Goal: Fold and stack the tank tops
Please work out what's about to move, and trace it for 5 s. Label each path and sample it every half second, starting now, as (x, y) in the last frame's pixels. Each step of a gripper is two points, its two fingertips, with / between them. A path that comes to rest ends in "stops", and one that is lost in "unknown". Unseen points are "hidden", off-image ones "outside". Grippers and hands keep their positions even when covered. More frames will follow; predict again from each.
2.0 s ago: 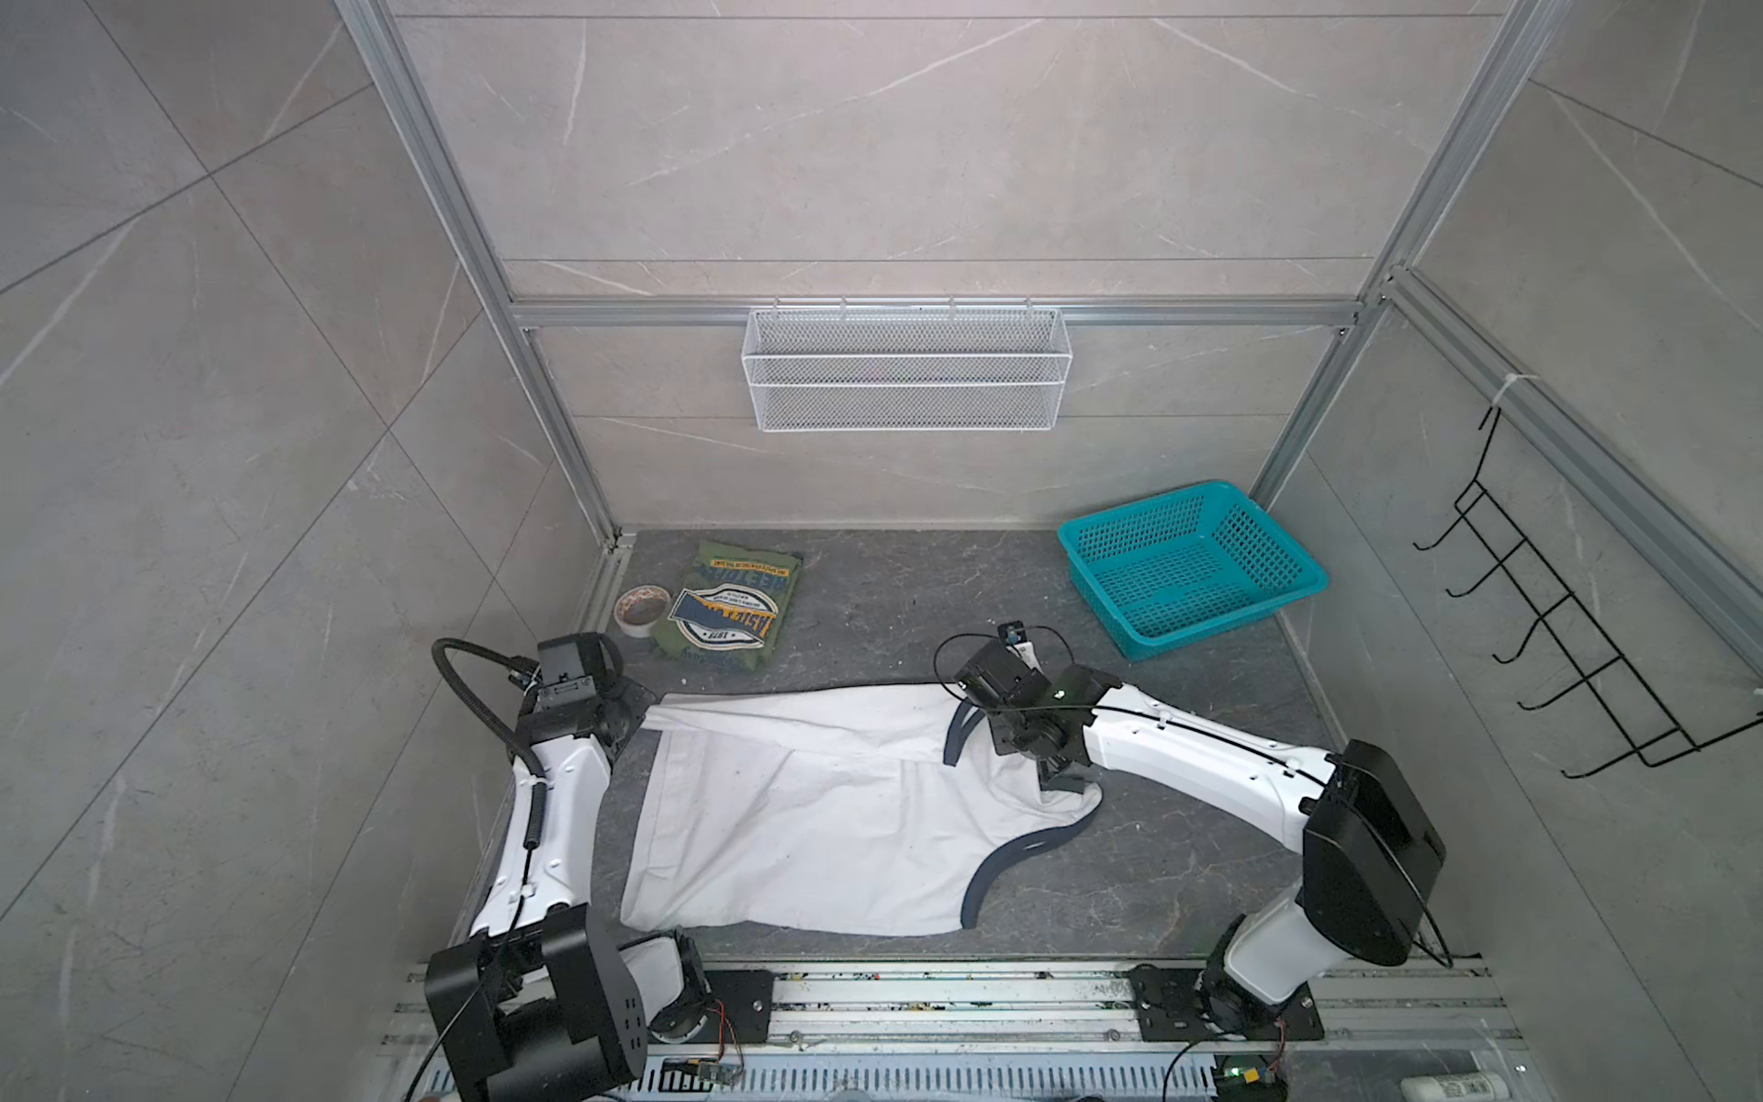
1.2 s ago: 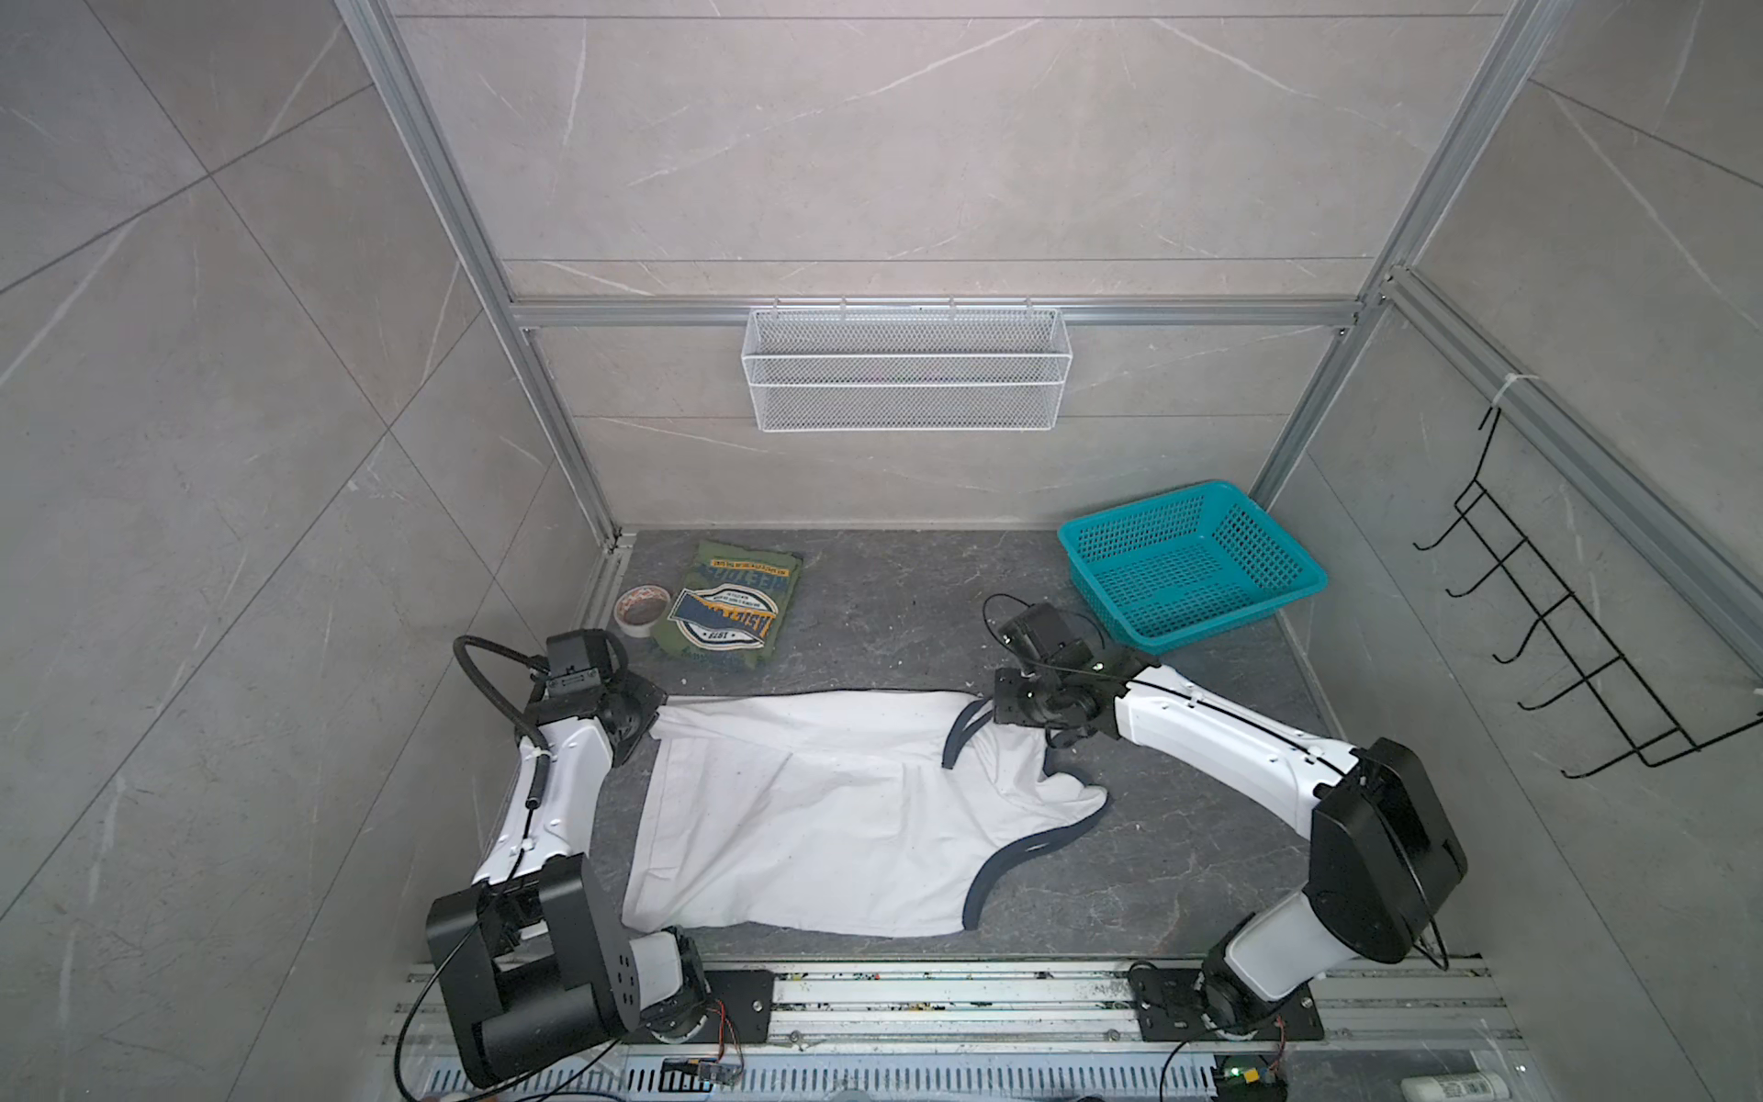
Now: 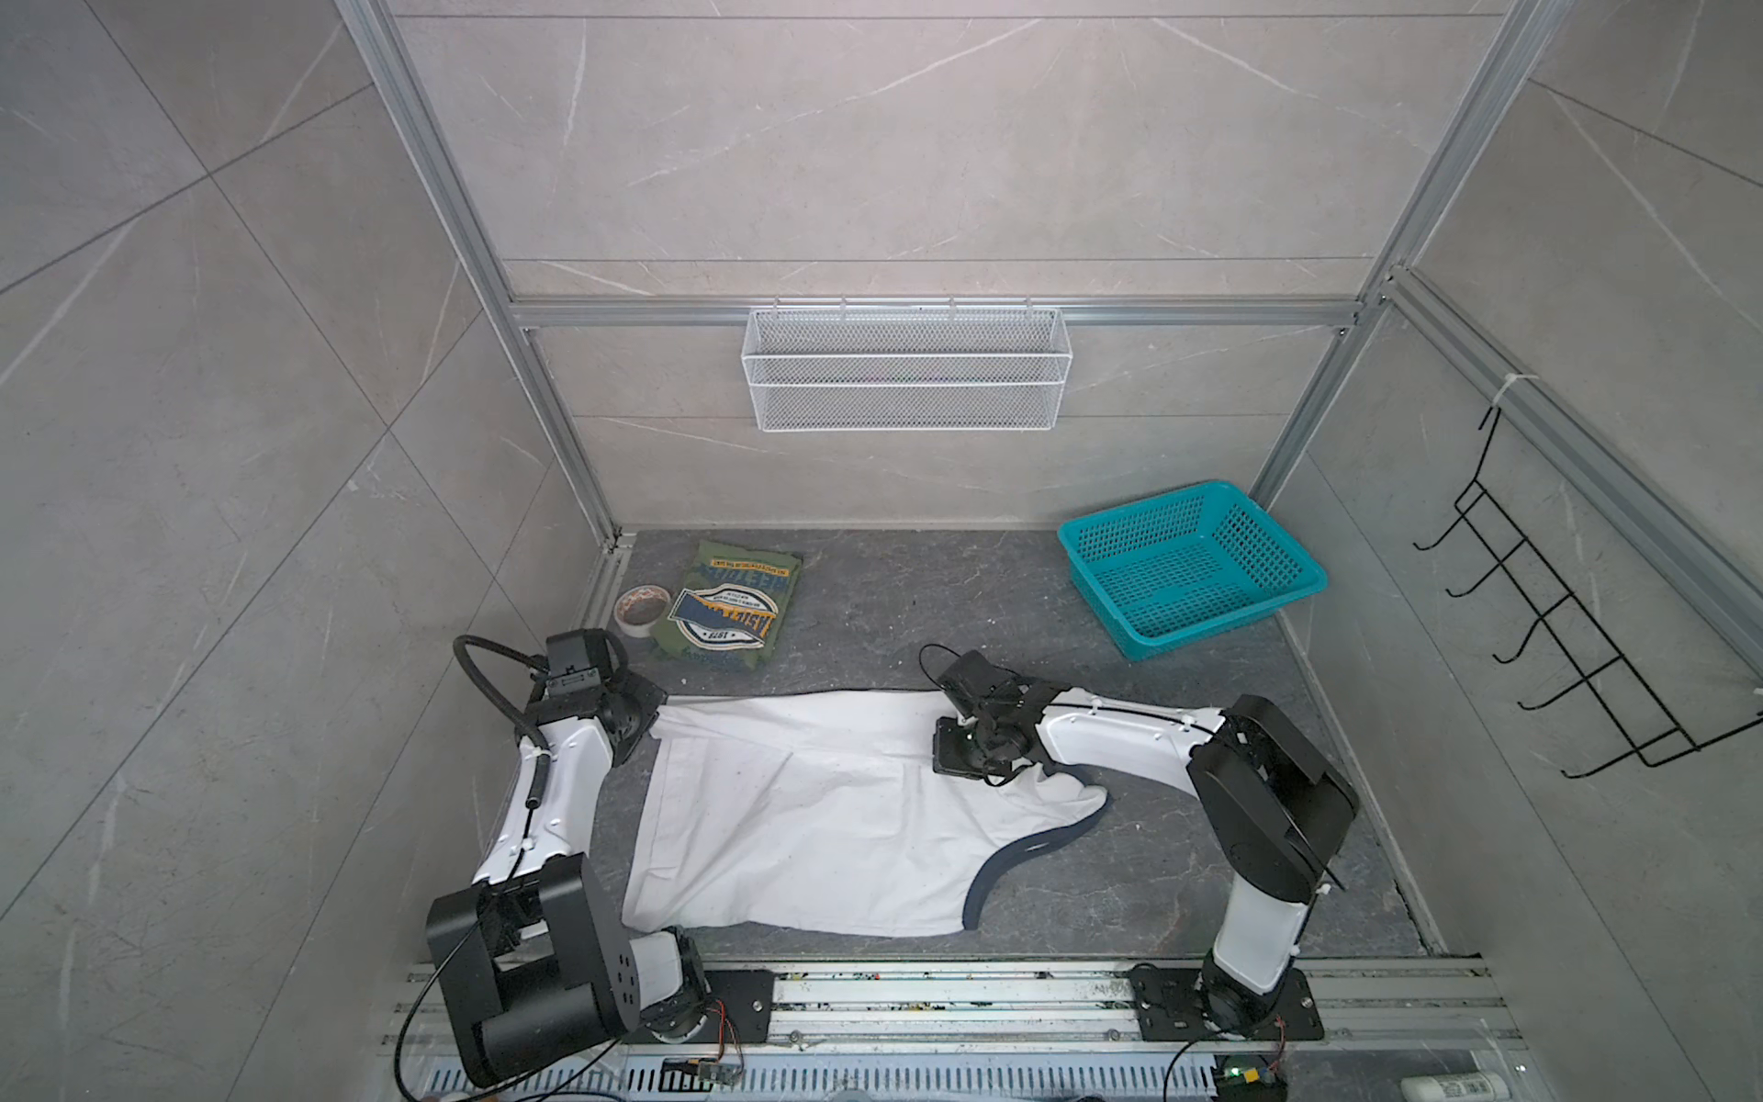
white tank top with navy trim: (849, 813) (865, 755) (912, 625) (919, 655) (951, 655) (959, 690) (939, 752) (862, 822) (862, 795) (868, 806) (868, 824)
robot's left gripper: (640, 713)/(640, 713) (605, 607)/(605, 607) (613, 546)/(614, 546) (647, 544)/(647, 544) (654, 551)/(654, 551) (577, 598)/(577, 598) (532, 557)/(532, 557) (664, 619)/(664, 619) (673, 612)/(673, 612) (660, 667)/(660, 666) (657, 770)/(662, 763)
robot's right gripper: (943, 763)/(944, 763) (1014, 614)/(1016, 614) (1145, 547)/(1147, 547) (1128, 561)/(1130, 561) (1157, 575)/(1159, 575) (1309, 569)/(1311, 569) (1274, 547)/(1275, 547) (1032, 623)/(1033, 623) (978, 611)/(980, 611) (991, 686)/(992, 686) (981, 765)/(989, 765)

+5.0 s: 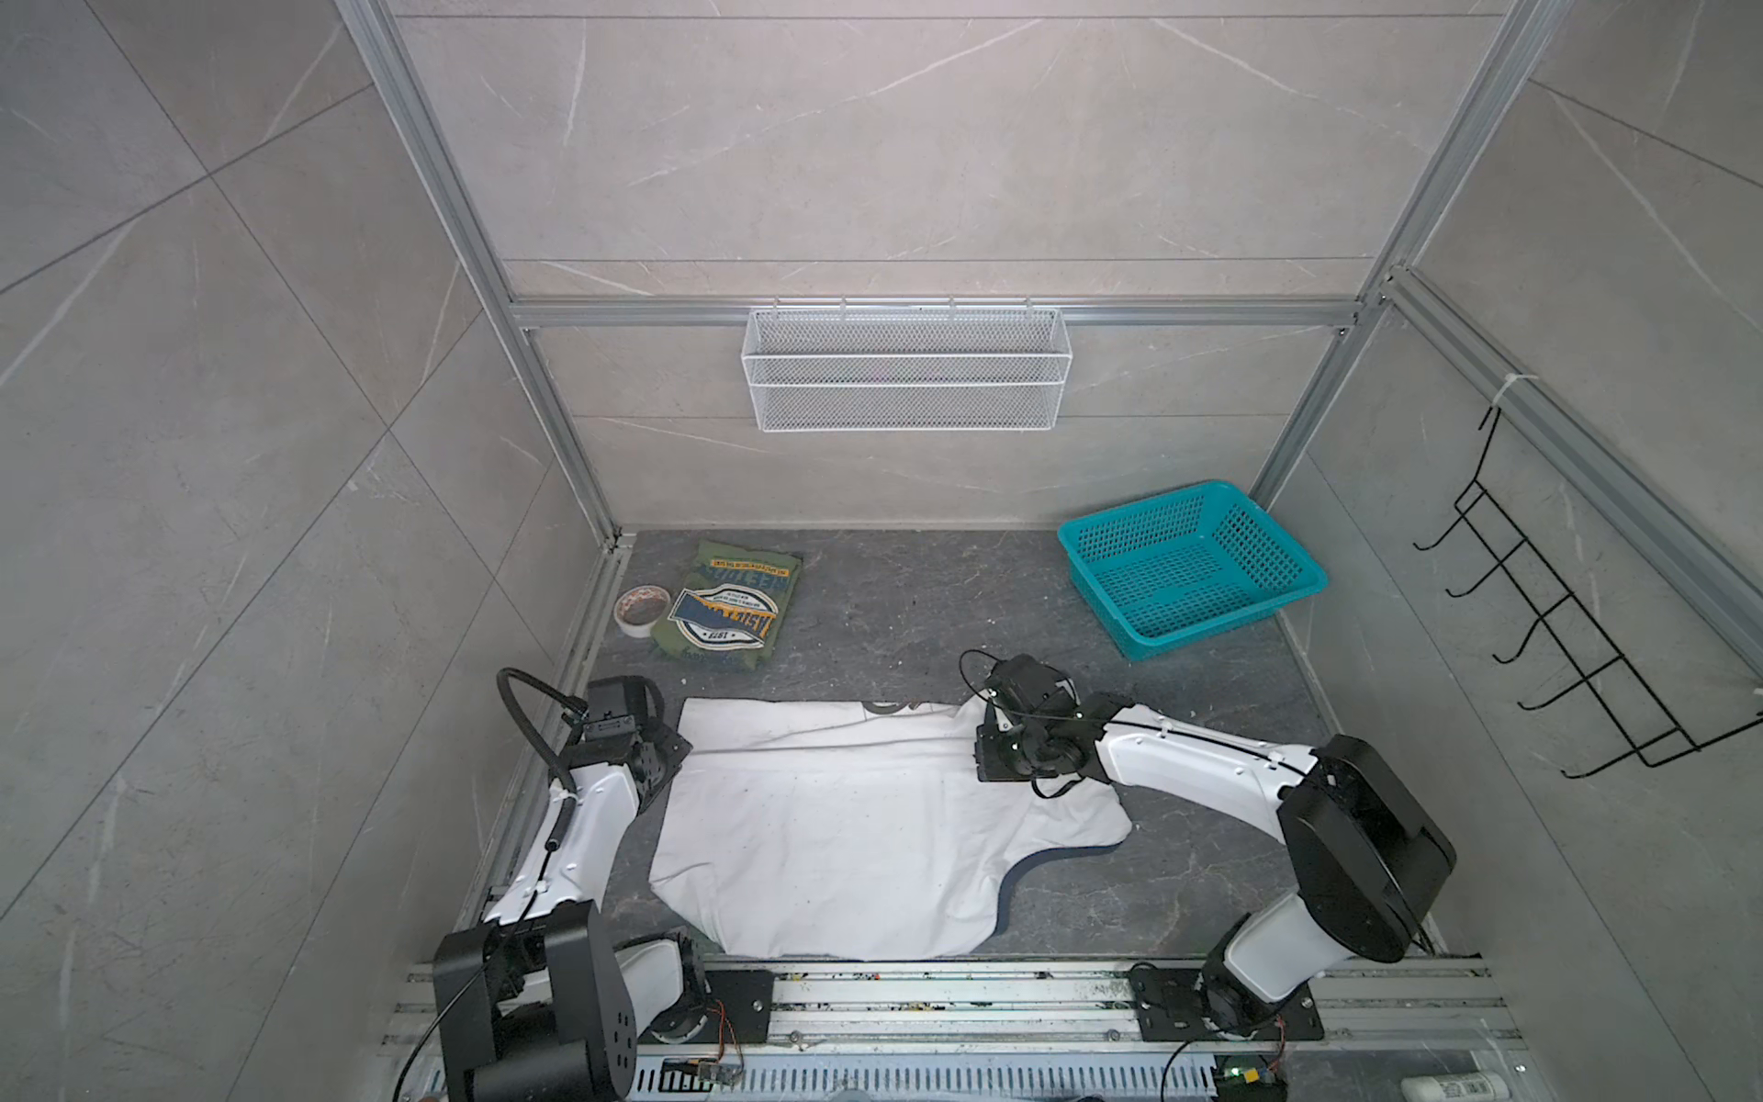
robot's left gripper: (658, 765)/(659, 763) (622, 717)/(655, 675) (743, 719)/(781, 692) (700, 745)/(735, 711) (666, 761)/(699, 722) (663, 765)/(695, 725) (663, 765)/(695, 724) (662, 765)/(695, 724) (662, 765)/(695, 724) (662, 764)/(696, 721) (666, 755)/(704, 708)
robot's right gripper: (982, 761)/(985, 761) (1035, 675)/(1074, 683) (1052, 662)/(1082, 673) (1073, 689)/(1074, 689) (1067, 823)/(1090, 830) (1040, 701)/(1073, 706) (1041, 751)/(1064, 749) (1071, 739)/(1072, 739) (1138, 746)/(1139, 746) (1134, 742)/(1139, 744) (1120, 719)/(1162, 740)

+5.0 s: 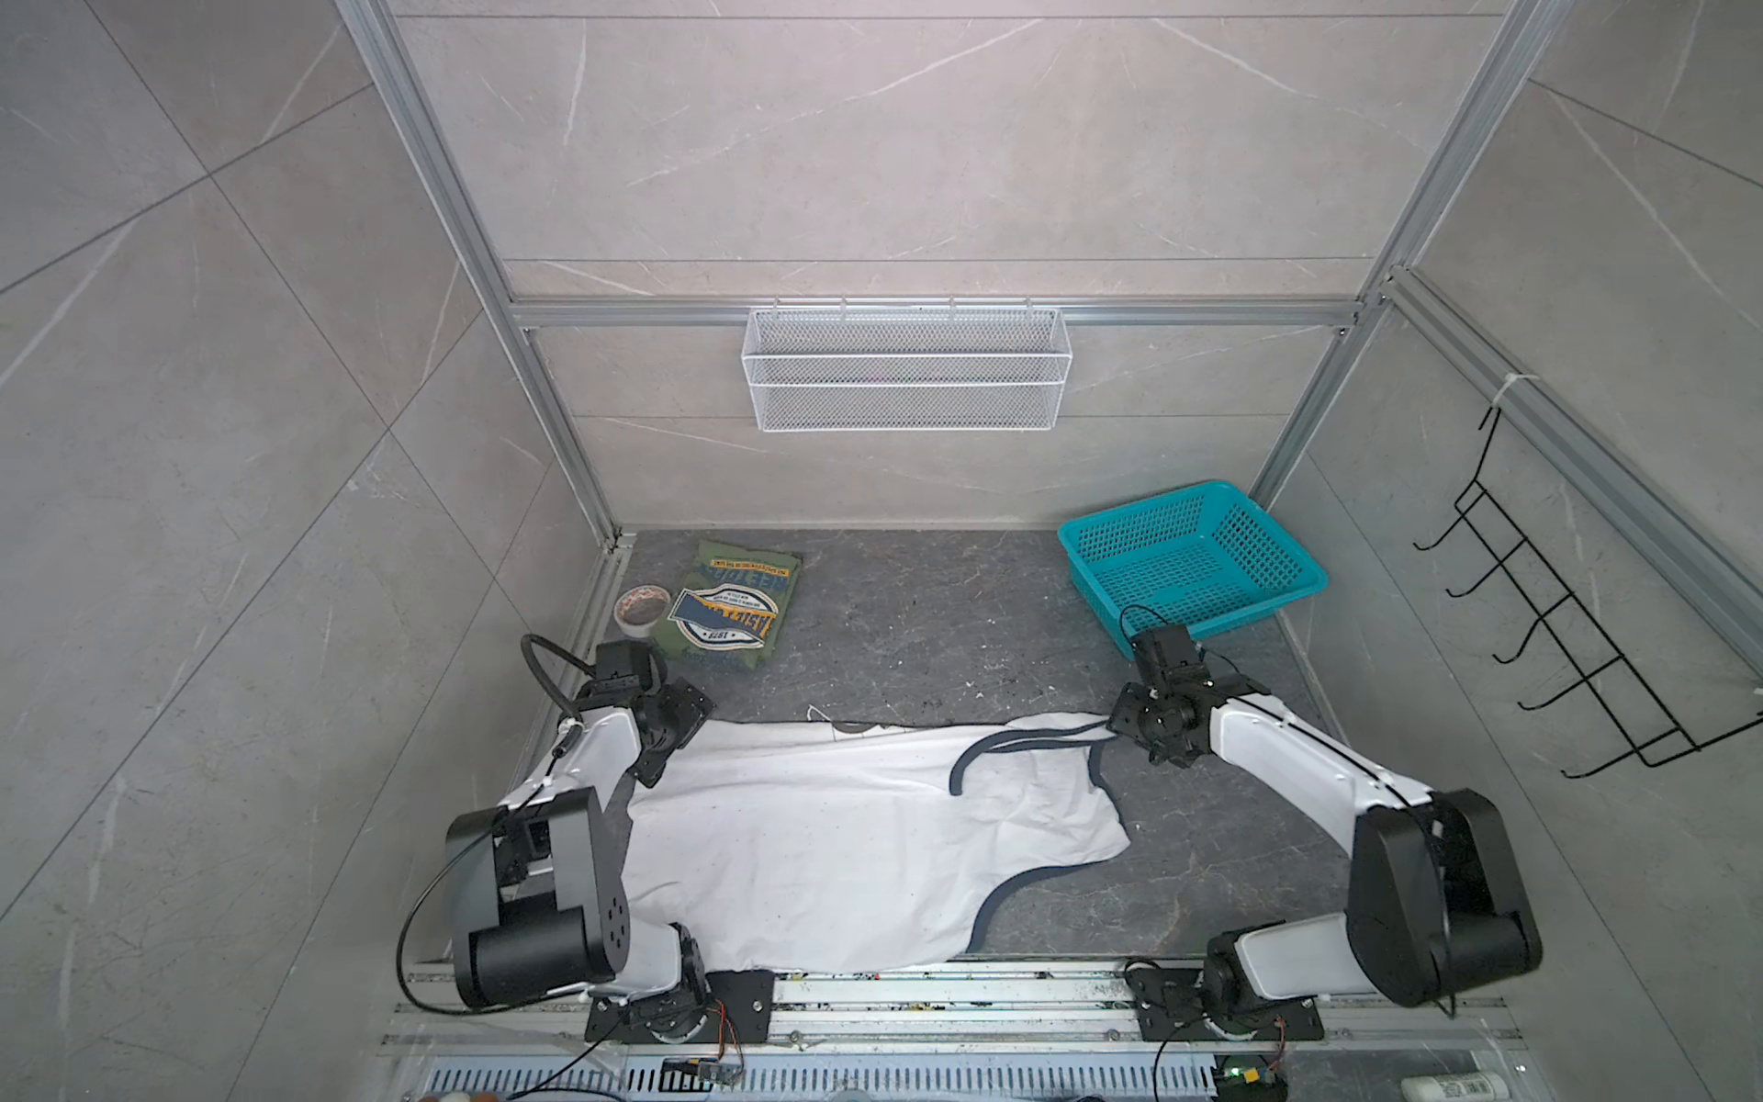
white tank top with navy trim: (849, 835) (849, 835) (858, 821) (896, 765) (900, 764) (901, 763) (901, 763) (904, 763) (909, 763) (917, 762) (921, 752)
robot's left gripper: (666, 755)/(704, 708) (726, 704)/(770, 671) (751, 738)/(793, 708) (800, 678)/(839, 650) (725, 724)/(776, 694) (738, 810)/(781, 791) (741, 817)/(766, 805) (751, 814)/(756, 811) (746, 811)/(748, 810) (730, 817)/(732, 816) (694, 797)/(695, 796)
robot's right gripper: (1120, 719)/(1162, 740) (968, 744)/(1007, 744) (916, 775)/(950, 772) (973, 697)/(1006, 702) (993, 752)/(1035, 750) (1046, 839)/(1089, 844) (1024, 844)/(1060, 849) (1035, 842)/(1065, 845) (1010, 855)/(1039, 859) (1025, 863)/(1028, 863) (1031, 841)/(1033, 841)

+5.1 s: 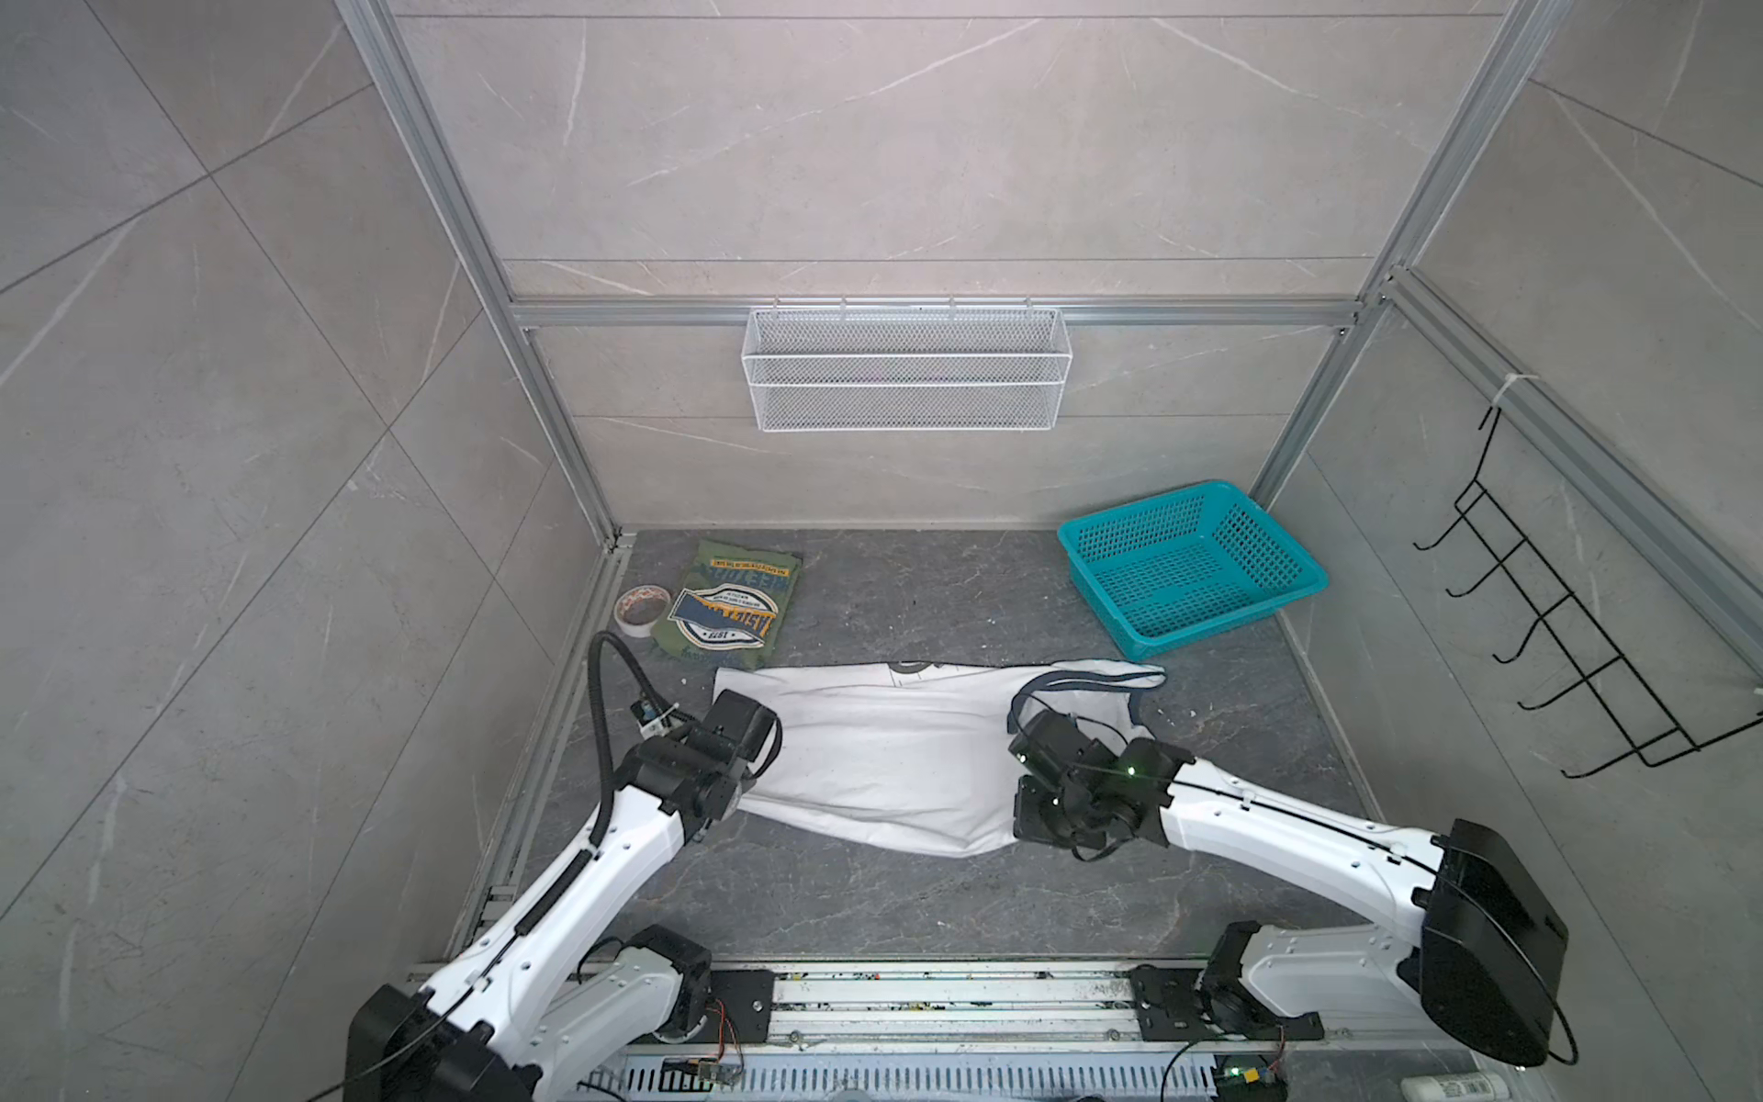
robot's left gripper: (696, 782)/(697, 781) (707, 713)/(708, 713) (698, 714)/(737, 690) (755, 722)/(805, 703) (761, 740)/(808, 721) (744, 739)/(791, 718) stops
robot's right gripper: (1028, 823)/(1029, 824) (1017, 724)/(1018, 724) (1011, 707)/(1044, 710) (1107, 799)/(1145, 808) (1102, 778)/(1153, 793) (1121, 717)/(1168, 733) (1136, 718)/(1180, 735) (1118, 714)/(1153, 728) (1131, 709)/(1142, 713) (1162, 739)/(1169, 741) (1164, 724)/(1199, 730)

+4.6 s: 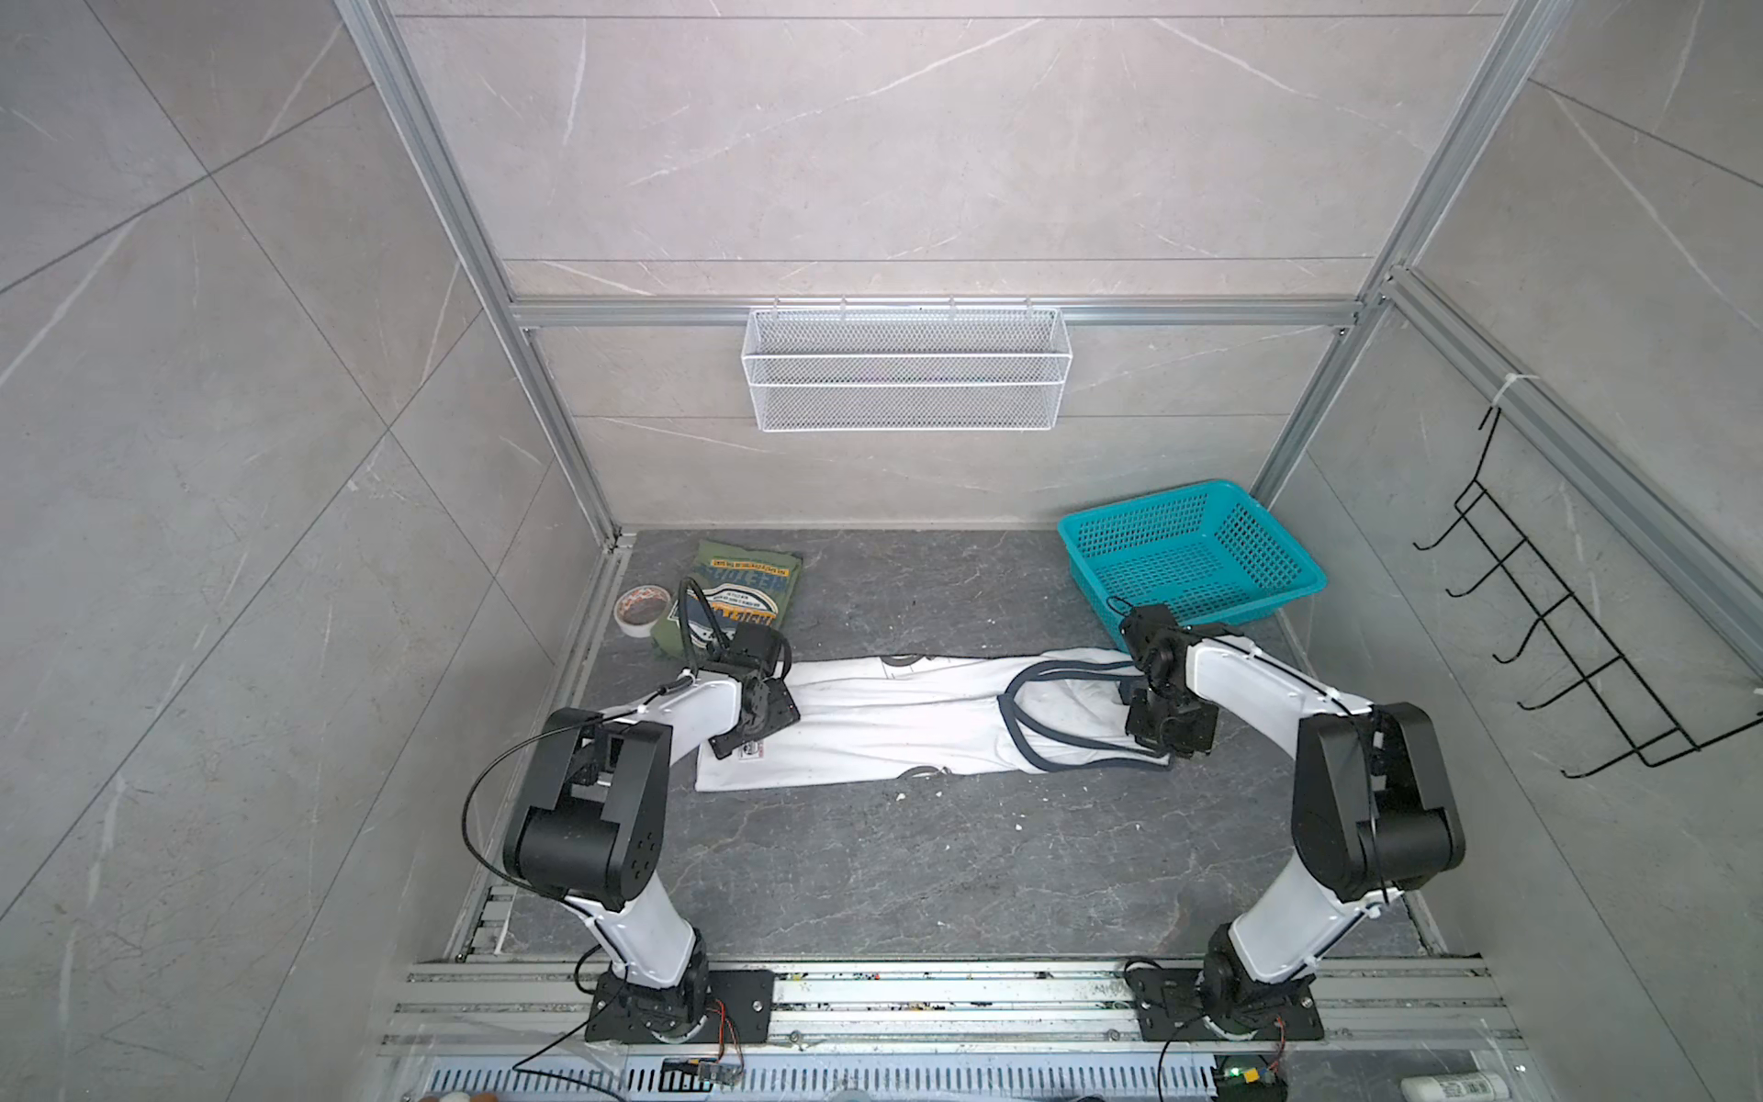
white tank top with navy trim: (923, 719) (923, 719) (923, 719) (923, 718) (923, 716) (923, 716) (923, 716) (924, 716) (928, 714) (892, 763) (912, 760)
robot's left gripper: (733, 735)/(778, 711) (733, 735)/(778, 711) (733, 735)/(778, 711) (733, 735)/(778, 711) (733, 735)/(778, 711) (733, 734)/(779, 710) (741, 729)/(792, 705) (753, 728)/(803, 708) (783, 760)/(836, 747) (823, 860)/(882, 853) (871, 875)/(937, 869)
robot's right gripper: (1162, 750)/(1178, 753) (1157, 720)/(1197, 726) (1155, 774)/(1194, 777) (1172, 733)/(1204, 737) (1173, 713)/(1199, 717) (1182, 715)/(1216, 718) (1145, 705)/(1198, 720) (1045, 727)/(1094, 734) (1012, 709)/(1055, 711) (961, 685)/(1000, 677) (954, 630)/(991, 622)

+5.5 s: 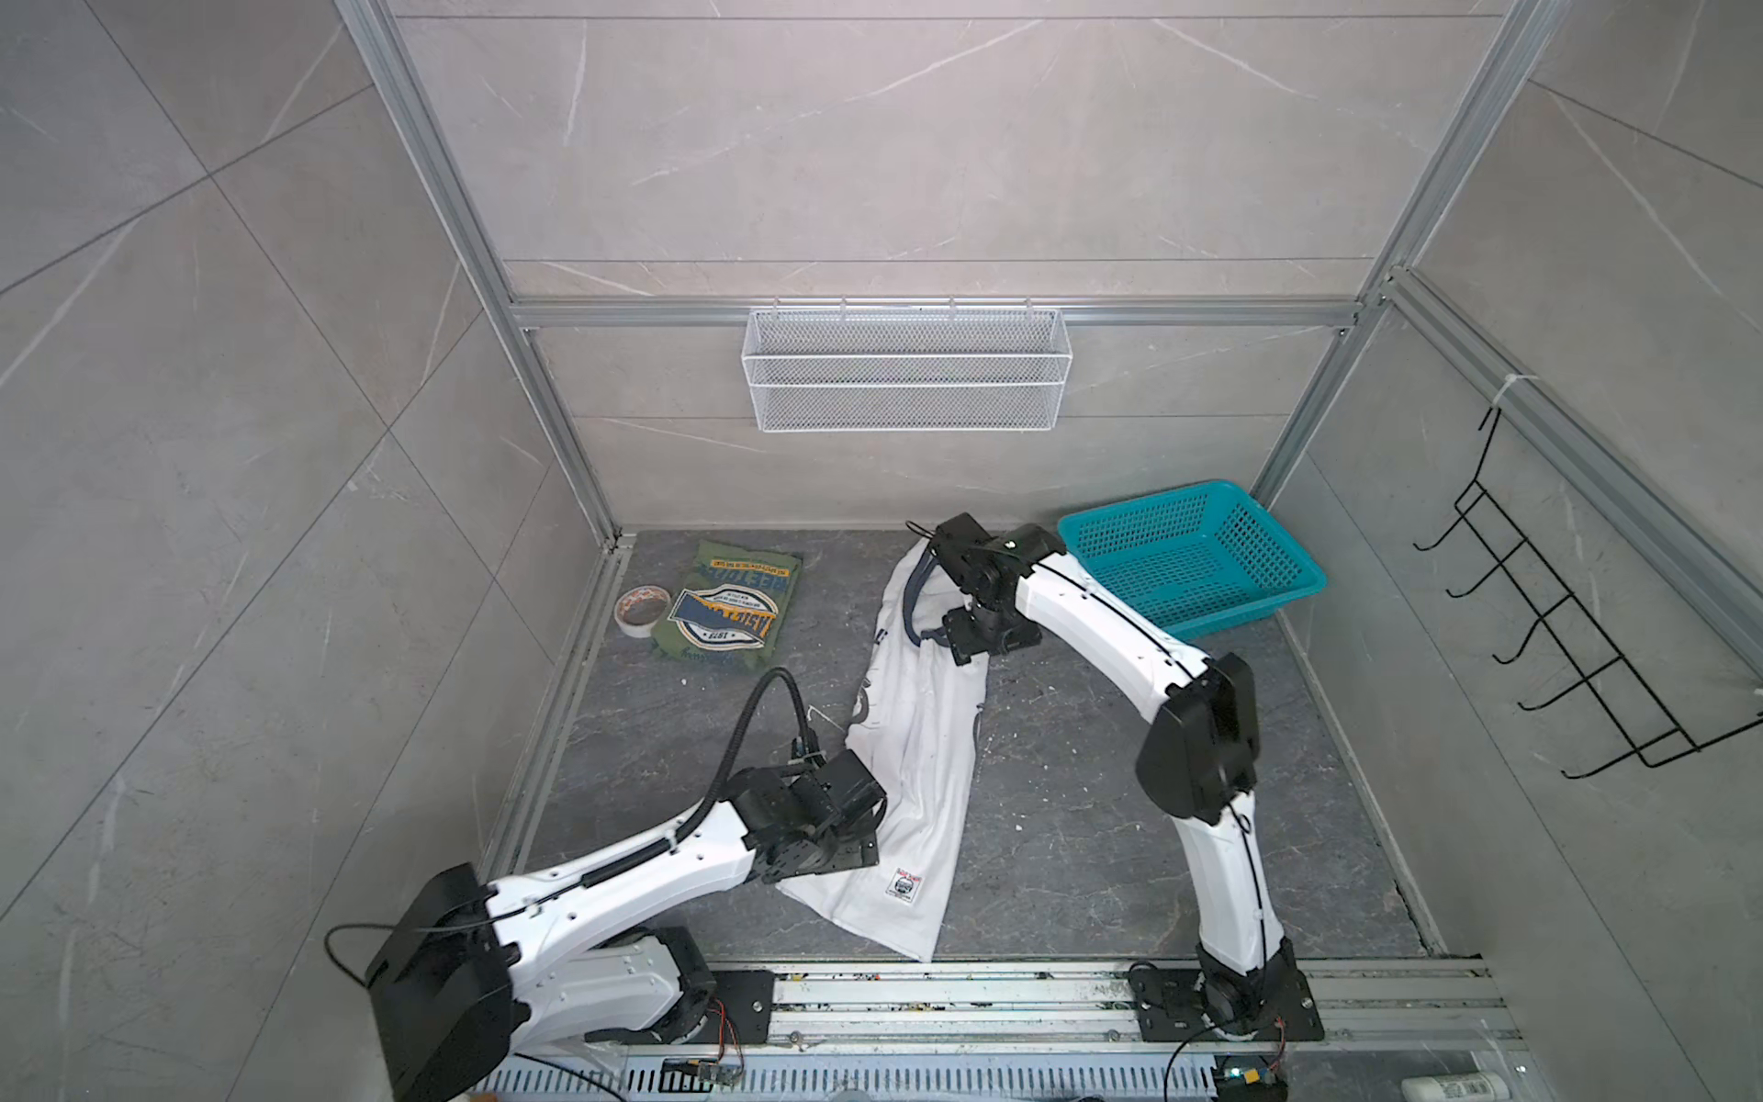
white tank top with navy trim: (906, 763) (916, 757) (931, 751) (945, 750) (959, 749) (959, 751) (959, 727) (954, 689) (949, 661) stops
robot's left gripper: (802, 847)/(866, 836) (832, 884)/(891, 885) (930, 905)/(996, 919) (862, 896)/(919, 892) (889, 916)/(933, 909) (911, 934)/(927, 932) (930, 897)/(931, 897) (908, 702)/(908, 702) (900, 647)/(901, 647) (883, 636)/(907, 623) (831, 674)/(875, 651)
robot's right gripper: (966, 655)/(1011, 642) (944, 748)/(982, 743) (986, 710)/(1027, 708) (1043, 826)/(1079, 832) (1044, 914)/(1071, 926) (1052, 928)/(1055, 928) (1062, 901)/(1063, 901) (1032, 709)/(1033, 709) (995, 647)/(996, 647) (980, 627)/(1004, 633) (1015, 684)/(1047, 694)

